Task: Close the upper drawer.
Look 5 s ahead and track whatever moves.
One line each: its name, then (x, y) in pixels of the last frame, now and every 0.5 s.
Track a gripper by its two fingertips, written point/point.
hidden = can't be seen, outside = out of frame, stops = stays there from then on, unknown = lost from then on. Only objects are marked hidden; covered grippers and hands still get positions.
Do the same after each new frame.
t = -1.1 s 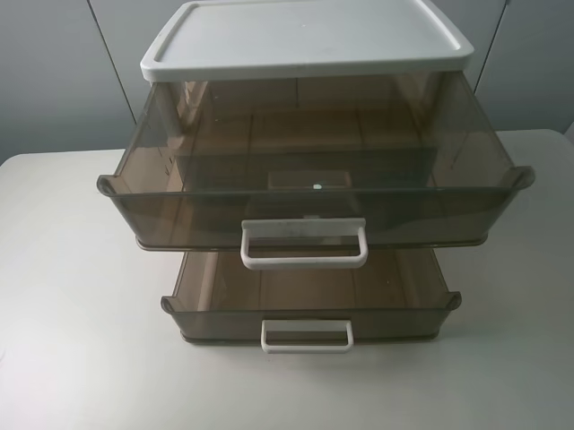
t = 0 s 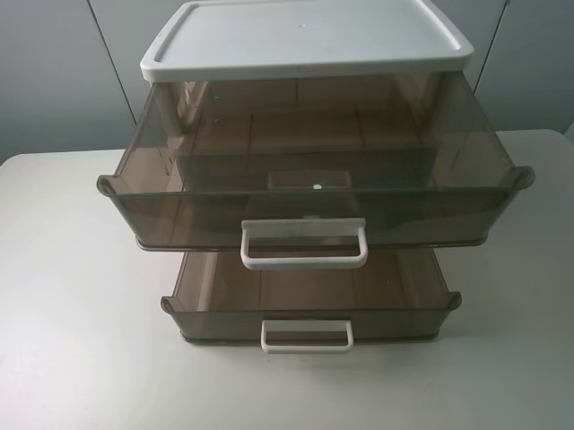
translucent brown drawer with white handle: (312, 165) (312, 165) (312, 165) (312, 165) (312, 165) (311, 146) (310, 133) (310, 133) (308, 118) (307, 109) (307, 106)
black robot gripper: outside outside outside (378, 158)/(358, 275) (317, 223)/(308, 345) (302, 194)/(296, 290) (306, 173)/(297, 270) (291, 193)/(287, 300) (280, 172)/(283, 260) (285, 133)/(283, 219) (288, 108)/(282, 198)

